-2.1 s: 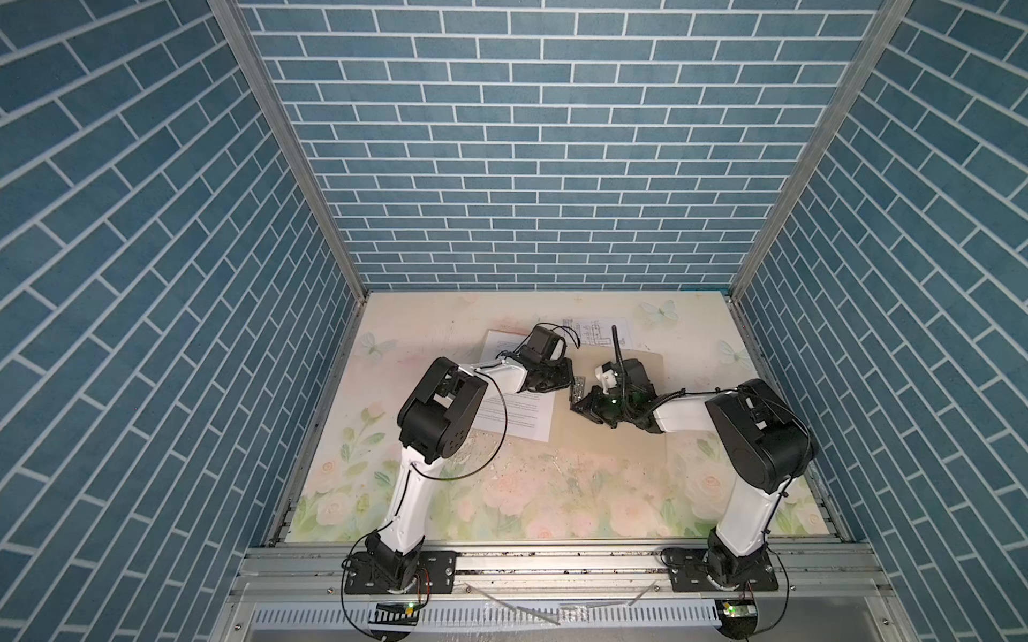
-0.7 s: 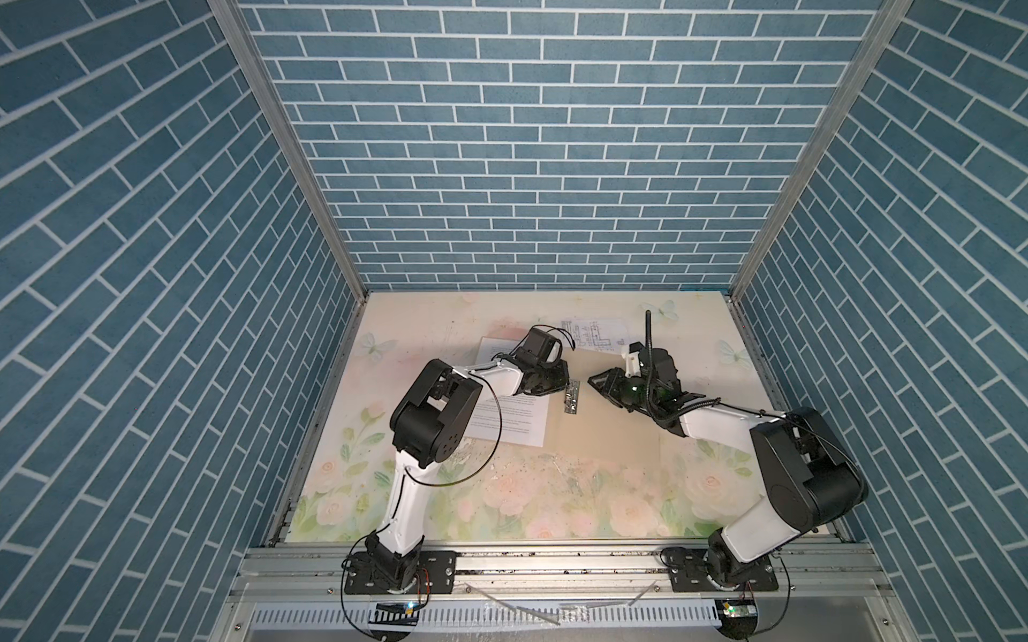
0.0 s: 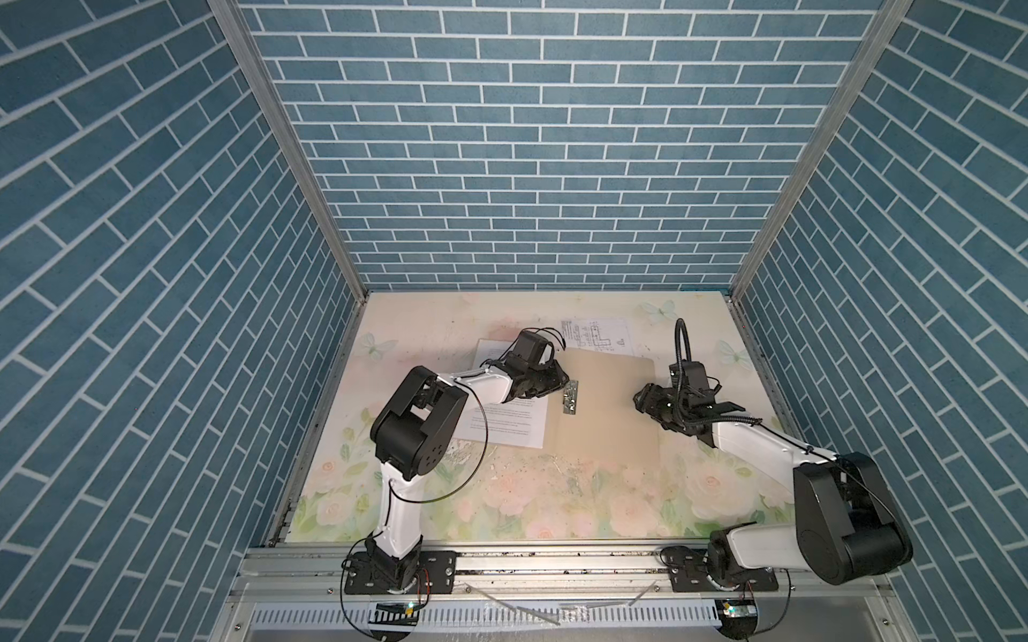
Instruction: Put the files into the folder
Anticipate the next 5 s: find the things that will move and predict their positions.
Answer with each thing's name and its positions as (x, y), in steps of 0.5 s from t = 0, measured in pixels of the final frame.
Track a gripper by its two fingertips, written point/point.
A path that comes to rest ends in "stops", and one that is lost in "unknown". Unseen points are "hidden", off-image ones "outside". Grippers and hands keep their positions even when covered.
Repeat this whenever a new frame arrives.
tan folder with metal clip: (561, 400) (561, 400) (557, 398) (546, 396) (527, 395) (508, 392) (503, 392) stops
printed text sheet: (508, 392) (508, 392) (504, 392) (493, 392) (475, 390) (455, 393) (450, 395) stops
robot's left gripper: (557, 383)/(568, 378) (537, 372)/(562, 364) (541, 379)/(565, 375) (542, 392)/(565, 390) (537, 391)/(561, 391) (525, 389)/(550, 387) (516, 399)/(543, 398) (512, 402)/(537, 397) (513, 375)/(536, 369) (514, 363)/(537, 356) (508, 359)/(533, 350)
robot's right gripper: (636, 398)/(656, 410) (643, 406)/(667, 419) (632, 401)/(653, 411) (622, 397)/(639, 405) (604, 395)/(620, 401) (584, 378)/(600, 383) stops

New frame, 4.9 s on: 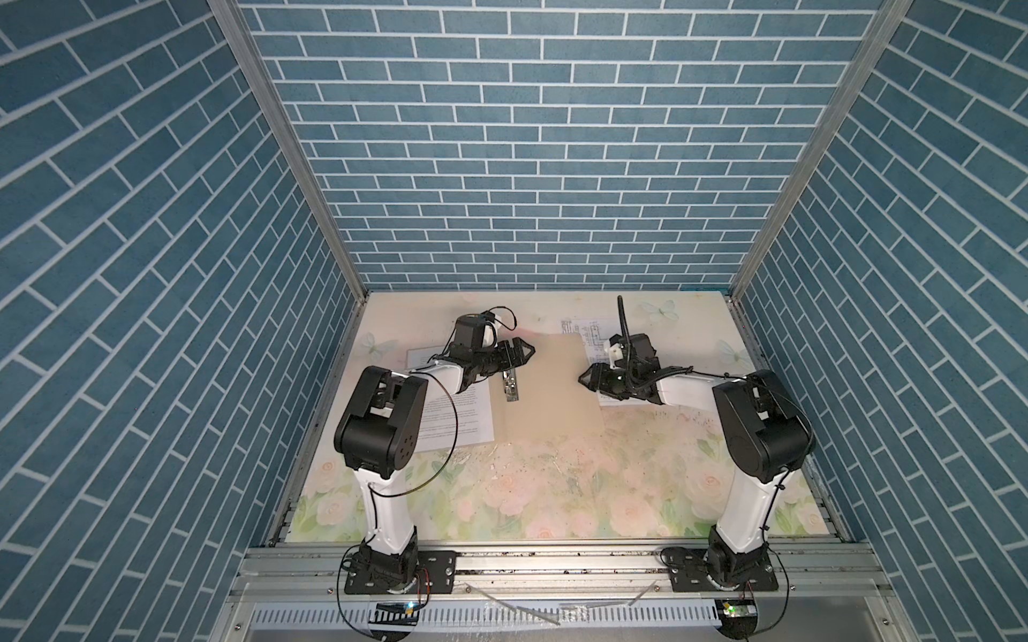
tan folder with metal clip: (500, 388) (492, 389) (486, 390) (485, 390) (485, 390) (485, 390) (485, 390) (485, 390) (485, 390) (482, 391) (475, 393)
printed text sheet: (447, 395) (439, 394) (433, 393) (432, 393) (432, 393) (432, 393) (432, 393) (432, 393) (432, 393) (429, 394) (422, 396)
robot's left gripper: (509, 358)/(533, 350) (503, 357)/(530, 348) (493, 362)/(522, 354) (515, 348)/(548, 347) (549, 325)/(582, 326) (559, 326)/(590, 328) (560, 334)/(590, 334) (566, 336)/(596, 337) (576, 343)/(605, 344) (575, 351)/(604, 352) (570, 359)/(598, 361)
robot's right gripper: (580, 380)/(594, 385) (576, 381)/(591, 386) (570, 384)/(584, 388) (595, 361)/(616, 366) (632, 360)/(656, 367) (634, 356)/(657, 365) (630, 365)/(651, 374) (628, 370)/(648, 379) (630, 375)/(649, 385) (627, 378)/(644, 389) (625, 383)/(643, 393)

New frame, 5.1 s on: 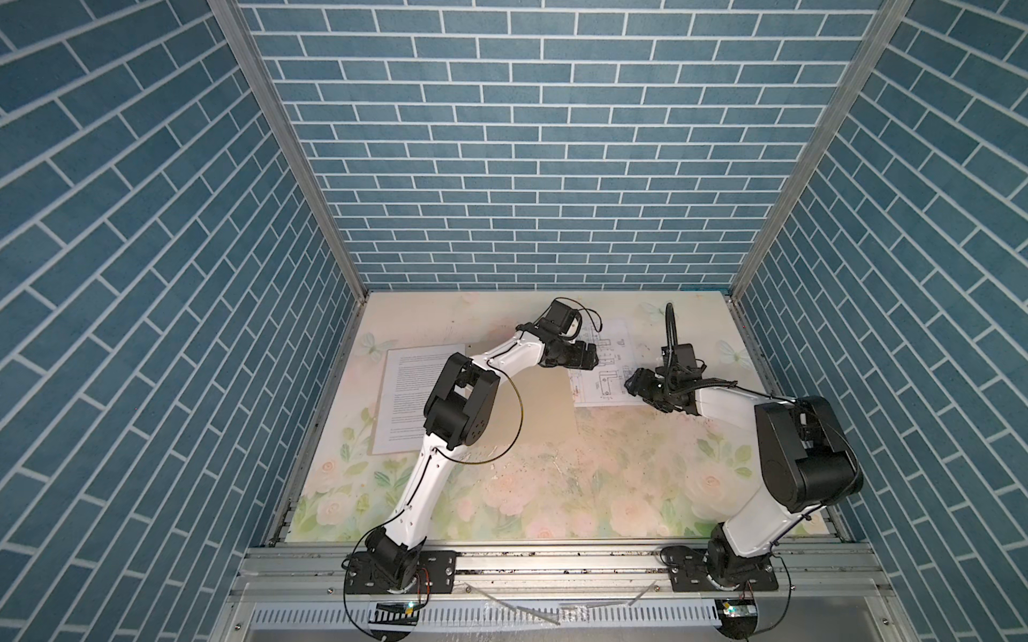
robot's left gripper: (568, 360)/(597, 362) (564, 364)/(593, 366) (563, 365)/(592, 367) (567, 368)/(595, 369) (573, 373)/(601, 374) (575, 383)/(604, 384) (567, 389)/(597, 390) (586, 403)/(615, 406) (593, 413)/(622, 418) (592, 419)/(622, 424) (571, 394)/(605, 398)
robot's right gripper: (626, 384)/(645, 395) (635, 376)/(656, 387) (636, 371)/(657, 381) (629, 366)/(647, 376) (626, 379)/(641, 390) (631, 384)/(649, 395) (633, 363)/(653, 373) (635, 379)/(654, 389) (641, 407)/(659, 419) (648, 421)/(669, 436) (648, 377)/(670, 390)

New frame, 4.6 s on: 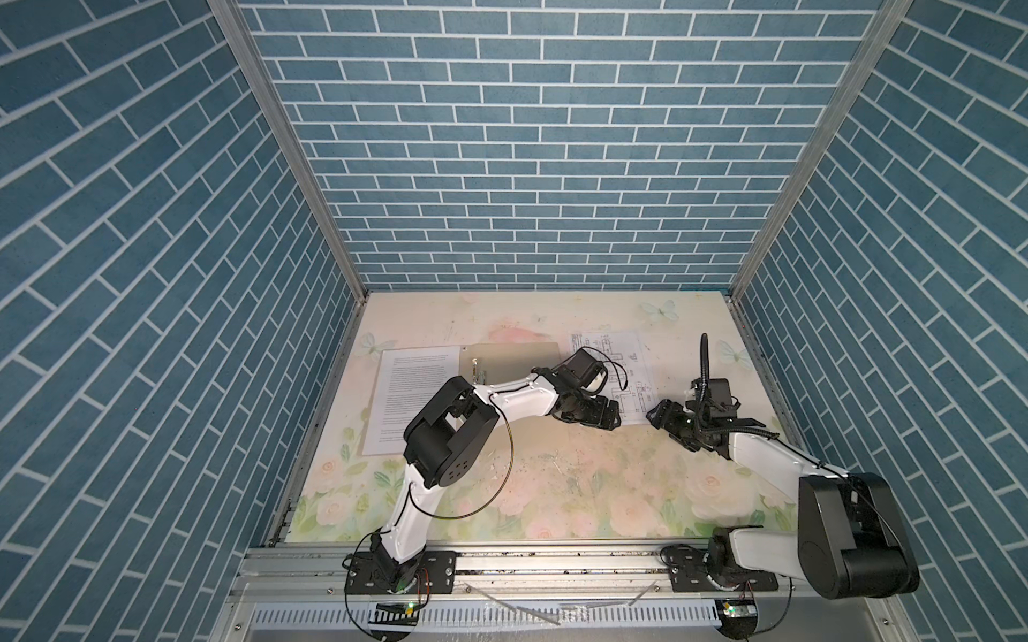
robot's left gripper: (589, 418)/(619, 423) (571, 390)/(606, 393) (573, 392)/(607, 396) (577, 396)/(610, 398) (585, 407)/(619, 411) (569, 396)/(604, 399) (572, 382)/(605, 384) (581, 383)/(613, 384) (588, 384)/(617, 384) (593, 388)/(617, 387) (594, 390)/(613, 389)
robot's right gripper: (648, 415)/(670, 430) (647, 372)/(669, 385) (637, 369)/(655, 380) (635, 387)/(650, 399) (641, 402)/(659, 417) (639, 366)/(660, 380) (637, 368)/(655, 379) (629, 371)/(643, 382) (627, 378)/(640, 390) stops

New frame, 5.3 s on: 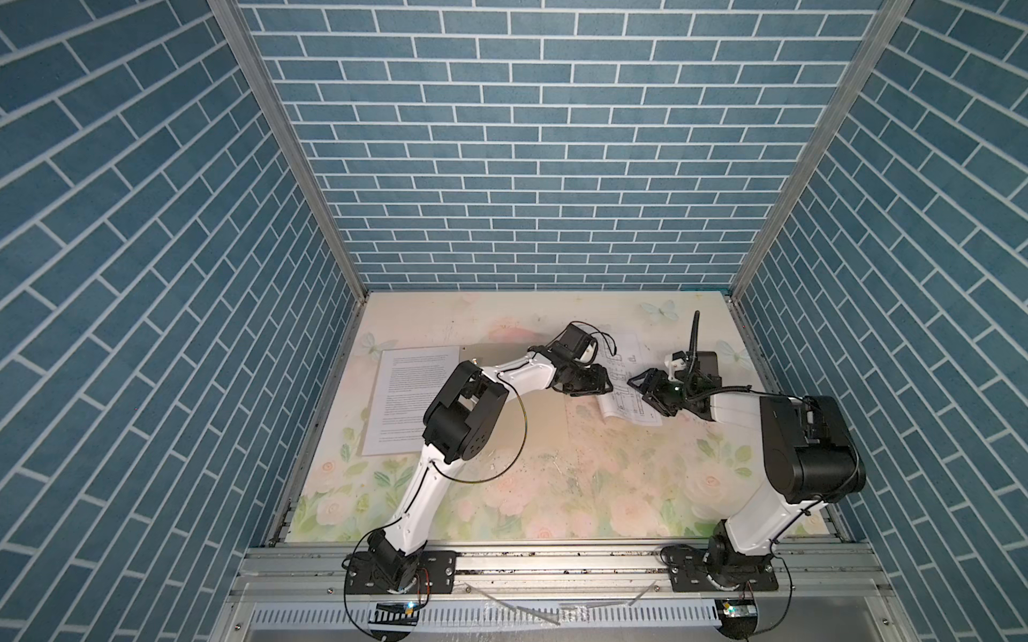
technical drawing sheet: (626, 376) (675, 379) (676, 379) (676, 379) (676, 379) (660, 380) (644, 391) (634, 398) stops
robot's left gripper: (595, 391)/(612, 390) (595, 392)/(612, 390) (593, 388)/(625, 389) (602, 383)/(635, 392) (605, 382)/(637, 394) (609, 383)/(641, 393) (595, 396)/(627, 404) (584, 406)/(618, 412) (589, 415)/(622, 420) (600, 417)/(631, 420) (605, 421)/(628, 421)
robot's right gripper: (629, 382)/(642, 397) (640, 395)/(654, 412) (676, 371)/(703, 394) (712, 364)/(737, 386) (703, 348)/(724, 366) (677, 349)/(697, 363) (657, 365)/(677, 378) (656, 373)/(677, 386) (647, 376)/(666, 389) (642, 381)/(658, 395) (641, 381)/(654, 396)

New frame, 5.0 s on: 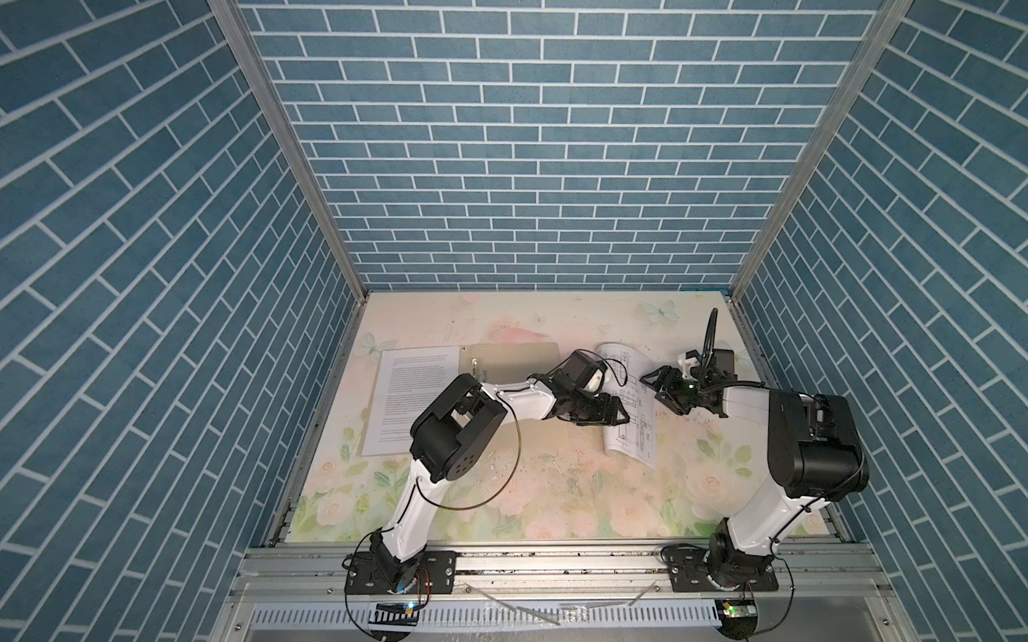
robot's left gripper: (605, 421)/(628, 421) (606, 425)/(622, 424) (605, 424)/(618, 421) (605, 423)/(617, 419) (610, 414)/(621, 410) (612, 412)/(622, 407) (618, 403)/(627, 397) (619, 403)/(627, 397) (617, 405)/(625, 399) (614, 410)/(622, 404) (610, 413)/(622, 406)
robot's right gripper: (641, 381)/(654, 396) (639, 381)/(652, 397) (650, 390)/(664, 408) (653, 404)/(663, 422) (651, 405)/(660, 423) (650, 403)/(658, 421) (649, 400)/(653, 419) (647, 399)/(647, 415) (650, 391)/(650, 403) (652, 392)/(653, 399) (649, 386)/(649, 386)

